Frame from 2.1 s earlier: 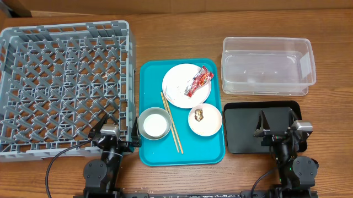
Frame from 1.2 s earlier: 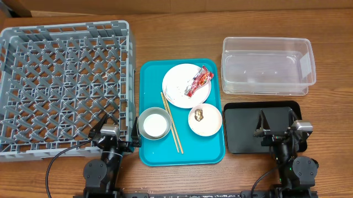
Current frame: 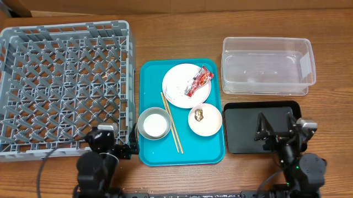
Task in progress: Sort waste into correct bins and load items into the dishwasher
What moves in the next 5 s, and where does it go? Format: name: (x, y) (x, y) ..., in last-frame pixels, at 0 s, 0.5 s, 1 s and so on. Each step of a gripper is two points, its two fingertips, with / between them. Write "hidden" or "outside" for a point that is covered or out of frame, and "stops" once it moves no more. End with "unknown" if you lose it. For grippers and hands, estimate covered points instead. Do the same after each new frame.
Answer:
red foil wrapper: (200, 81) (200, 81) hidden hidden hidden hidden (211, 51) (265, 77) stops
robot's left gripper: (106, 123)/(135, 125) (97, 119)/(128, 119) (100, 127)/(131, 124) stops
robot's right gripper: (260, 114)/(287, 114) (256, 103)/(283, 105) (238, 73)/(263, 74) (183, 87)/(208, 78) (181, 85)/(200, 84) (190, 89)/(191, 89) (210, 64)/(211, 64) (242, 47)/(261, 58) (183, 77)/(206, 75) (171, 94)/(189, 91) (185, 92)/(185, 92)

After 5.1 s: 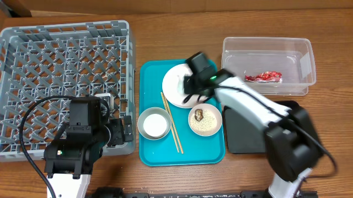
white paper napkin: (182, 86) (224, 62) (247, 62) stops
pink bowl: (205, 119) (205, 119) (205, 119) (205, 119) (205, 119) hidden (214, 118) (244, 107) (250, 111) (264, 107) (262, 107)
white rice: (205, 121) (205, 121) (205, 121) (205, 121) hidden hidden (215, 121) (248, 112) (256, 122) (262, 131) (263, 130)
brown food scrap: (199, 115) (199, 115) (199, 115) (199, 115) hidden hidden hidden hidden hidden (271, 130) (271, 130)
robot's right gripper: (191, 84)/(191, 84) (247, 51)/(247, 51) (246, 56)/(267, 64) (216, 99)/(239, 98) (187, 130)/(200, 125) (184, 134)/(191, 132) (193, 117)/(193, 117) (234, 100)/(234, 100) (254, 103)/(254, 103) (274, 99)/(274, 99) (274, 98)/(274, 98)

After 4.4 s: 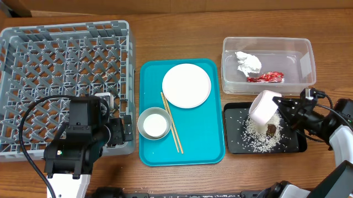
pink bowl: (264, 107) (263, 107) (257, 108) (237, 100) (205, 83) (191, 85) hidden (191, 85) stops
white cup: (155, 125) (155, 125) (155, 125) (155, 125) (155, 125) (155, 125) (155, 125) (157, 125) (170, 96) (178, 78) (178, 75)
robot's left gripper: (100, 125)/(130, 123) (100, 125)/(130, 123) (100, 125)/(130, 123) (100, 125)/(130, 123) (100, 125)/(130, 123) (100, 125)/(130, 123) (100, 125)/(130, 123) (100, 125)/(130, 123) (103, 122)/(133, 120) (160, 89)/(173, 107) (166, 81)/(173, 104)
robot's right gripper: (273, 99)/(273, 99) (274, 98)/(274, 98) (257, 103)/(257, 103) (233, 95)/(233, 95) (193, 85)/(193, 85) (183, 97)/(187, 95) (166, 95)/(177, 90) (165, 125)/(170, 123) (176, 98)/(176, 98) (194, 78)/(194, 78) (191, 80)/(191, 80)

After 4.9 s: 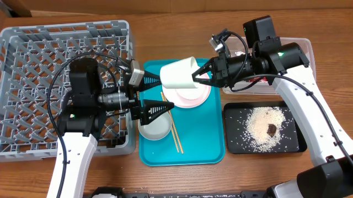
white cup: (179, 74) (176, 78) (173, 82) (170, 85) (169, 86) (163, 87) (129, 94) (97, 110) (80, 118) stops
grey bowl: (154, 123) (154, 123) (154, 123) (154, 123) (154, 123) (154, 123) (154, 123) (154, 123) (154, 123) (154, 123) (150, 117)
robot's left gripper: (167, 81)/(173, 105) (161, 80)/(173, 99) (168, 77)/(174, 103) (173, 82)/(176, 104) (173, 83)/(176, 102) (171, 84)/(176, 98) (105, 106)/(119, 103) (72, 122)/(86, 113) (69, 122)/(93, 107) (138, 97)/(165, 103) (168, 126)/(175, 129)
robot's right gripper: (191, 80)/(191, 80) (194, 78)/(194, 78) (188, 84)/(188, 84) (182, 90)/(182, 91) (182, 92)/(182, 92) (184, 93)/(189, 95) (257, 93)/(268, 96) (272, 94)/(282, 97) (272, 95)/(283, 99) (263, 93)/(291, 102) (263, 93)/(291, 102)

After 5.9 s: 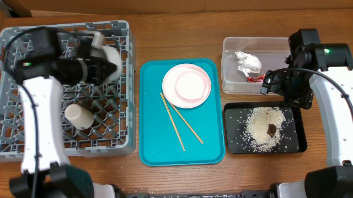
pink bowl: (191, 85) (191, 85) (191, 85) (191, 85) hidden (162, 46) (113, 51) (97, 63) hidden (97, 70) (97, 70)
grey bowl: (109, 64) (89, 68) (75, 81) (76, 82) (76, 82) (76, 82) (76, 82) (76, 82) hidden (76, 82) (76, 82)
robot's left gripper: (116, 67)/(116, 67) (90, 68)/(90, 68) (62, 82)/(62, 74) (164, 69)/(185, 82) (189, 97)/(192, 99) (167, 56)/(167, 56) (112, 48)/(112, 48) (87, 57)/(87, 53) (83, 60)/(97, 55) (137, 95)/(166, 92) (156, 125)/(183, 118)
robot's right gripper: (263, 93)/(291, 103) (264, 94)/(291, 103) (264, 95)/(291, 104) (270, 97)/(301, 107) (270, 97)/(301, 107) (270, 97)/(301, 107) (270, 97)/(301, 107) (270, 97)/(301, 107) (270, 100)/(301, 110) (285, 99)/(314, 115) (284, 97)/(313, 114)

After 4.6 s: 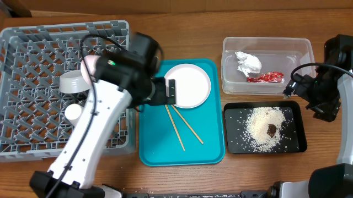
wooden chopstick: (173, 122) (173, 122) (173, 122) (169, 123) (163, 124) (140, 99) (118, 95) (118, 100) stops
wooden chopstick: (183, 119) (183, 119) (183, 119) (183, 119) (183, 119) (183, 119) (183, 119) (183, 119) (181, 120) (164, 109) (124, 93)
pale round plate: (186, 86) (186, 86) (186, 86) (186, 86) (186, 86) (186, 86) (186, 86) (186, 86) (191, 83) (193, 81) (193, 81)
robot's left gripper: (143, 102)/(174, 98) (157, 126)/(182, 119) (156, 130)/(177, 123) (150, 130)/(170, 125) (159, 129)/(164, 127) (141, 102)/(141, 102) (116, 94)/(119, 94) (149, 98)/(164, 96) (177, 124)/(190, 122) (169, 123)/(170, 123) (116, 89)/(116, 89)

